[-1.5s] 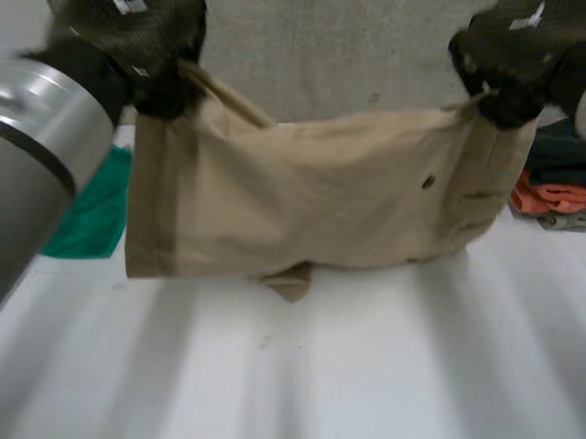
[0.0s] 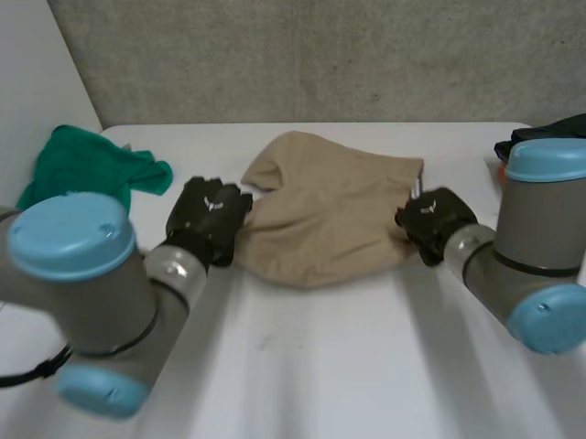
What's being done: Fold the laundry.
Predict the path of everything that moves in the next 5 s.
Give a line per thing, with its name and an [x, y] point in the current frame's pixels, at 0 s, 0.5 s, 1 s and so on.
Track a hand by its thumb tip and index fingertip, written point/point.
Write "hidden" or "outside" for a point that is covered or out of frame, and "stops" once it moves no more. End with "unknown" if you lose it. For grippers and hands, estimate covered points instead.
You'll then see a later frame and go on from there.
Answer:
khaki shorts: [325, 212] [339, 239] [353, 265] [338, 253] [324, 241] [327, 259] [348, 262] [352, 244] [353, 241] [353, 250] [353, 260]
left robot hand: [231, 254]/[247, 212] [255, 245]/[270, 204] [279, 236]/[293, 197] [258, 264]/[275, 223] [237, 292]/[256, 249] [239, 325]/[260, 281] [262, 243]/[273, 206] [269, 162]/[277, 127] [267, 198]/[281, 140] [257, 203]/[274, 125] [268, 206]/[289, 117]
right robot hand: [423, 256]/[400, 224] [442, 257]/[417, 225] [461, 259]/[433, 226] [448, 268]/[421, 236] [436, 278]/[408, 247] [444, 296]/[414, 266] [453, 255]/[428, 222] [435, 200]/[415, 143] [460, 245]/[447, 211] [383, 262]/[362, 217] [321, 261]/[293, 195]

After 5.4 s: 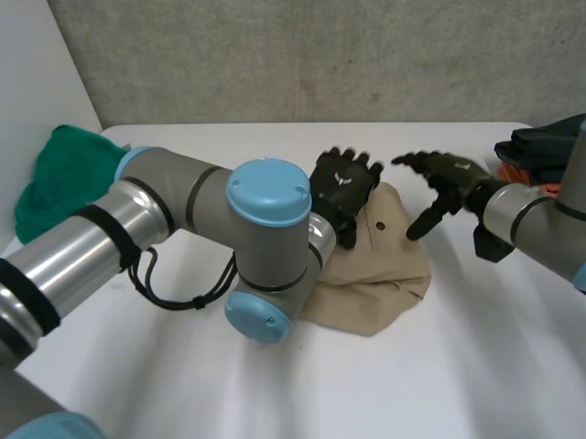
khaki shorts: [353, 262] [349, 269] [346, 267] [344, 264] [361, 225] [475, 112] [572, 126] [573, 128] stops
left robot hand: [349, 245]/[378, 165] [310, 285]/[333, 210] [315, 219]/[352, 126] [316, 242]/[358, 152] [327, 246]/[375, 151] [339, 223]/[393, 114] [369, 250]/[433, 137] [333, 191]/[370, 84] [297, 133]/[308, 32] [214, 129]/[213, 49] [92, 190]/[99, 146]
right robot hand: [411, 235]/[394, 161] [395, 276]/[366, 210] [416, 262]/[375, 183] [395, 321]/[345, 254] [400, 239]/[372, 201] [490, 93]/[474, 59] outside outside outside outside [436, 283]/[398, 195]

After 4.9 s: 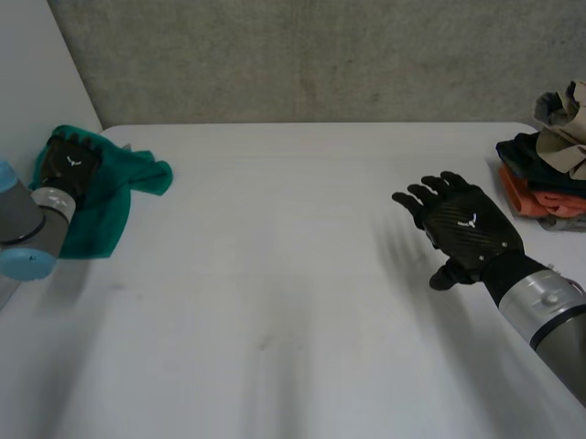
green towel: [84, 192] [84, 192] [84, 192] [84, 192] [84, 190] [84, 192] [87, 186] [110, 160] [316, 252] [311, 250] [305, 248]
left robot hand: [92, 190]/[99, 148] [94, 190]/[99, 138] [95, 204]/[98, 151] [95, 220]/[97, 172] [92, 204]/[94, 160] [97, 206]/[99, 162] [99, 197]/[102, 172] [121, 137]/[126, 101] [403, 262]/[424, 190] [313, 242]/[333, 186] [224, 221]/[242, 182]
right robot hand: [433, 284]/[394, 196] [447, 280]/[413, 190] [457, 280]/[424, 190] [462, 283]/[429, 194] [460, 287]/[428, 199] [460, 287]/[429, 198] [461, 289]/[428, 203] [472, 283]/[442, 196] [494, 261]/[476, 168] [469, 266]/[448, 192] [445, 271]/[420, 216]

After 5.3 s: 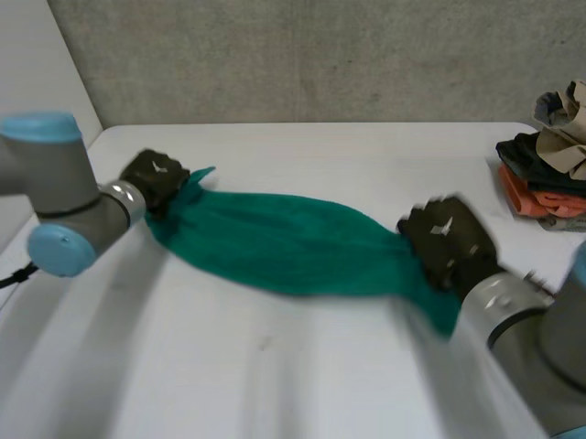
green towel: [302, 247] [319, 228] [323, 223] [325, 224] [325, 224] [325, 224] [325, 224] [328, 223] [308, 220] [286, 219] [279, 221]
left robot hand: [170, 209]/[188, 179] [178, 166]/[187, 134] [190, 215]/[207, 159] [175, 248]/[195, 198] [195, 245]/[213, 203] [206, 245]/[223, 206] [217, 245]/[233, 209] [212, 226]/[228, 198] [202, 180]/[221, 152] [190, 141]/[210, 111] [172, 151]/[191, 117]
right robot hand: [430, 274]/[403, 230] [466, 193]/[441, 151] [466, 233]/[435, 175] [462, 288]/[430, 219] [461, 293]/[430, 222] [464, 290]/[433, 219] [466, 288]/[435, 217] [468, 286]/[437, 214] [410, 275]/[385, 206] [378, 252]/[358, 184] [447, 213]/[423, 145]

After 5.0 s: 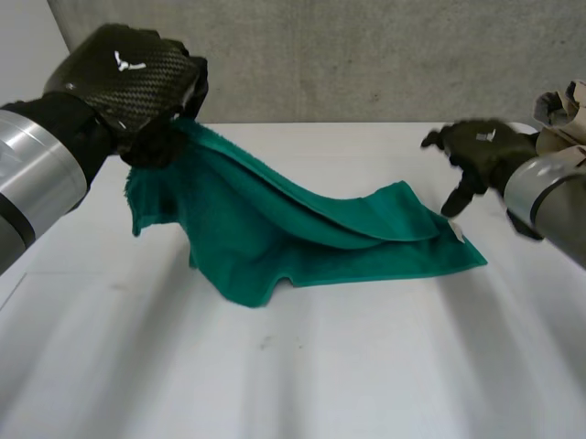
green towel: [279, 221] [252, 203] [261, 229] [247, 197] [284, 203] [337, 252] [334, 238] [331, 224] [316, 201] [310, 201] [317, 229]
left robot hand: [172, 151]/[191, 117] [168, 73]/[190, 34] [148, 110]/[169, 78] [156, 48]/[179, 11] [146, 137]/[169, 105] [200, 158]/[214, 126] [203, 196]/[219, 161] [207, 233]/[224, 197] [145, 176]/[162, 139] [135, 145]/[152, 111] [172, 172]/[190, 140]
right robot hand: [447, 213]/[423, 145] [384, 242]/[380, 209] [436, 214]/[407, 135] [360, 252]/[344, 202] [460, 148]/[444, 119] [449, 201]/[427, 176] [444, 228]/[427, 200] [439, 254]/[427, 224] [521, 205]/[505, 178] [537, 162]/[518, 135] [492, 163]/[470, 132]

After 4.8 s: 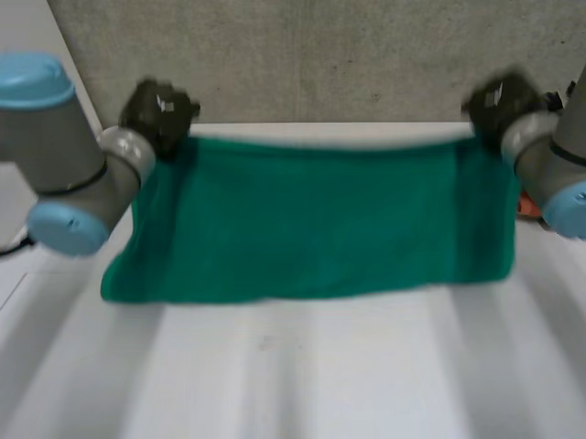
green towel: [316, 221] [319, 241] [322, 260] [325, 280] [311, 244] [307, 252] [334, 252] [331, 253] [320, 259] [304, 269] [287, 278]
left robot hand: [176, 151]/[193, 119] [166, 204]/[186, 172] [156, 256]/[179, 224] [146, 309]/[171, 277] [205, 210]/[217, 187] [209, 199]/[236, 133] [203, 243]/[229, 160] [186, 236]/[211, 146] [183, 234]/[207, 140] [190, 234]/[213, 140] [198, 235]/[218, 141]
right robot hand: [487, 142]/[468, 112] [499, 194]/[474, 163] [510, 247]/[479, 215] [522, 300]/[485, 267] [458, 209]/[440, 182] [478, 254]/[451, 184] [515, 266]/[500, 238] [366, 254]/[338, 218] [299, 267]/[260, 224] [287, 297]/[239, 246] [275, 327]/[218, 269]

